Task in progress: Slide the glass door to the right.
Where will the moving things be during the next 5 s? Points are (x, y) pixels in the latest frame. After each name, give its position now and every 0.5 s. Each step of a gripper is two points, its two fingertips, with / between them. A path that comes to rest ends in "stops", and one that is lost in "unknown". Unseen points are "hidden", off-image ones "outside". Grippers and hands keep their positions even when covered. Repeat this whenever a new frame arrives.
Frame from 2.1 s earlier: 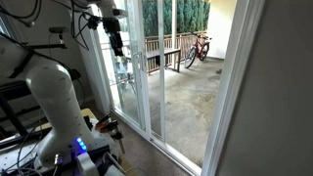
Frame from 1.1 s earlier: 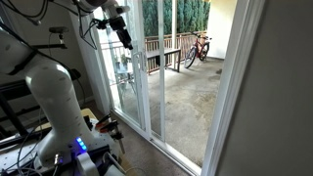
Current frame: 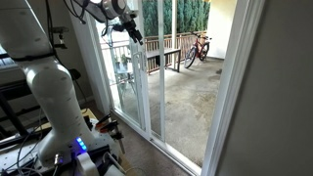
gripper: (142, 45)/(137, 43) (135, 48)/(130, 47) (135, 48)/(130, 47) (139, 53)/(133, 52) (138, 55)/(132, 54) (139, 54)/(133, 53) (142, 55)/(136, 53) (144, 55)/(138, 53) (144, 56)/(139, 54) stops

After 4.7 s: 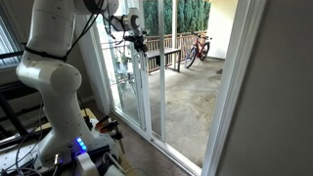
white-framed sliding glass door: (126, 61) (128, 62) (128, 62) (128, 62) (128, 62) (128, 62) (128, 62) (128, 62) (129, 62) (132, 63) (135, 64)
gripper: (145, 56)/(140, 55) (148, 56)/(142, 53) (159, 59)/(153, 55) (151, 61)/(144, 57) (147, 57)/(140, 53) (147, 57)/(140, 53) (147, 57)/(141, 53) (149, 58)/(142, 54) (148, 59)/(143, 54) (152, 59)/(147, 55) (155, 64)/(150, 59)

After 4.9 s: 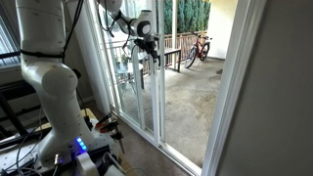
white-framed sliding glass door: (134, 64) (137, 64) (140, 66) (144, 67) (147, 68) (149, 68) stops
gripper: (155, 62)/(150, 58) (157, 65)/(152, 60) (162, 66)/(157, 61) (169, 65)/(163, 60) (175, 66)/(169, 61) (176, 67)/(171, 60) (188, 67)/(182, 59) (189, 68)/(184, 60) (176, 68)/(172, 61) (162, 70)/(158, 64) (163, 69)/(158, 63)

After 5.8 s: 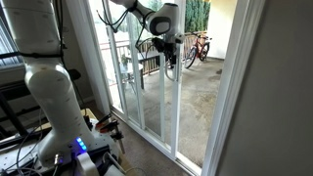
white-framed sliding glass door: (150, 68) (150, 68) (150, 68) (150, 69) (151, 69) (152, 69) (156, 70) (162, 72) (169, 74) stops
gripper: (172, 68)/(167, 61) (171, 69)/(168, 61) (171, 69)/(168, 61) (171, 70)/(169, 61) (173, 70)/(172, 61) (173, 70)/(173, 61) (177, 71)/(179, 62) (186, 74)/(191, 63) (192, 78)/(197, 67) (171, 96)/(173, 86) (164, 99)/(162, 91)

